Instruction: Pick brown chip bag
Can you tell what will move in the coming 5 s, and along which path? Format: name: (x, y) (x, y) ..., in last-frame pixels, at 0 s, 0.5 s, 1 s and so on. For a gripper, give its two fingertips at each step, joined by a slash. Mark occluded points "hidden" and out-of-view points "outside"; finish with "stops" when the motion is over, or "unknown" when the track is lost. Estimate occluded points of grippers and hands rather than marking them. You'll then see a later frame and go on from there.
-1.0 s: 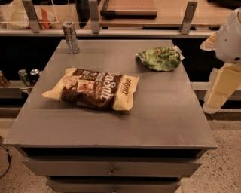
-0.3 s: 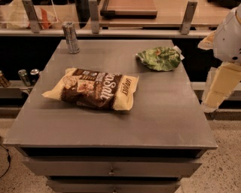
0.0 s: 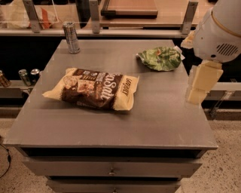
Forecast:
brown chip bag: (94, 89) (94, 89) (94, 89) (94, 89) (94, 89) (94, 89) (94, 88) (94, 88) (94, 85) (101, 76) (108, 67)
robot gripper with yellow fingers: (191, 107)/(181, 45) (163, 103)/(156, 44) (140, 100)/(136, 44) (124, 102)/(125, 48) (112, 104)/(115, 52) (105, 105)/(108, 57) (104, 103)/(107, 64) (103, 102)/(106, 71) (103, 94)/(105, 83) (111, 84)/(113, 74) (118, 74)/(120, 66)

